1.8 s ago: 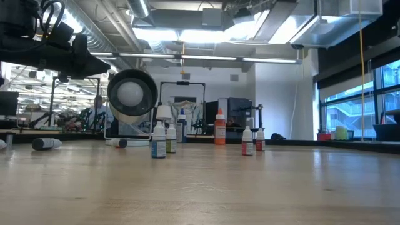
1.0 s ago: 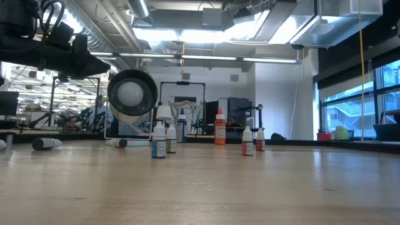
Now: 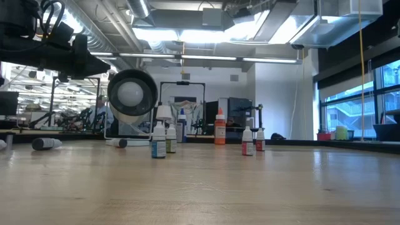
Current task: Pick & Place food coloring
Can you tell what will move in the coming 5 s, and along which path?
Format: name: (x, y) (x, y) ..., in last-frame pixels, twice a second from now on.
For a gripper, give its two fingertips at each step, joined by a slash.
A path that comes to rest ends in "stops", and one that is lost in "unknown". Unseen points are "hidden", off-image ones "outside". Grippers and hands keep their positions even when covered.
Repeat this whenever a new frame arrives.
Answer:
robot's right gripper: outside outside outside outside outside (333, 25)/(332, 34) (266, 79)/(262, 84) (253, 113)/(252, 114) (255, 125)/(254, 123) (259, 133)/(259, 131) (258, 134)/(258, 133)

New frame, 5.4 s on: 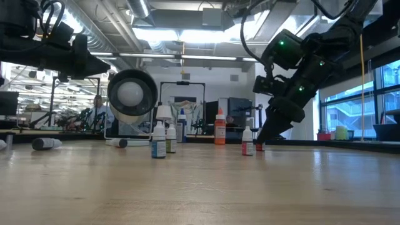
small red food coloring bottle: (260, 141) (259, 127) hidden hidden hidden hidden hidden hidden hidden hidden hidden
robot's right gripper: (257, 142)/(257, 140) (254, 129)/(254, 129) (300, 51)/(298, 58) outside outside outside outside outside outside outside (305, 9)/(304, 18)

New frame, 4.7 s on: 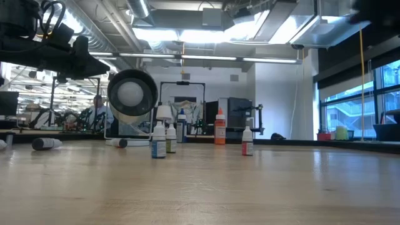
small pink food coloring bottle: (248, 142) (248, 142) (248, 142) (248, 142) (248, 142) (255, 115) hidden hidden hidden hidden hidden
robot's right gripper: (346, 6)/(344, 19) (285, 29)/(285, 37) (258, 90)/(260, 88) (246, 122)/(245, 120) (246, 140)/(245, 138) (246, 124)/(245, 124) (345, 28)/(340, 38) outside outside outside outside

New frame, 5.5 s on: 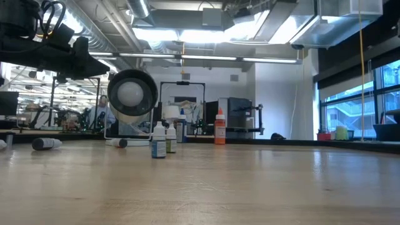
robot's right gripper: outside outside outside outside outside outside outside outside outside outside (305, 29)/(310, 29)

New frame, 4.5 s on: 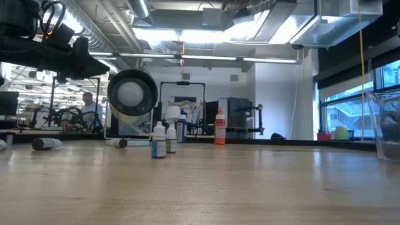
large orange food coloring bottle: (220, 128) (220, 128) (220, 128) (220, 128) (220, 128) (220, 128) (220, 128) (220, 128) (222, 127) (228, 87) (301, 39)
robot's right gripper: outside (305, 29)/(310, 29) (235, 40)/(237, 44) (182, 77)/(185, 76) (198, 73)/(209, 77) (207, 94)/(219, 99) (212, 116)/(223, 118) (215, 117)/(223, 118) (218, 117)/(223, 117) (218, 75)/(222, 77) (284, 0)/(285, 10)

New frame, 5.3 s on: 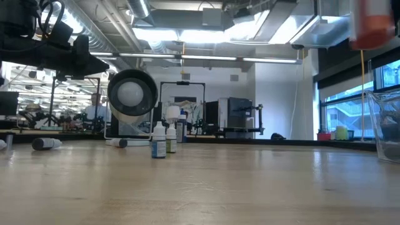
robot's left gripper: (106, 70)/(109, 68) (106, 70)/(109, 68) (106, 70)/(109, 68) (106, 70)/(109, 68) (106, 70)/(109, 68) (106, 70)/(109, 68) (106, 70)/(109, 68) (106, 70)/(109, 68) (106, 70)/(109, 68) (112, 68)/(115, 60) (115, 49)/(109, 30)
robot's right gripper: outside outside outside outside outside outside (358, 17)/(359, 24) (300, 1)/(291, 14) (265, 28)/(254, 37) (263, 39)/(254, 47) (264, 47)/(255, 54)

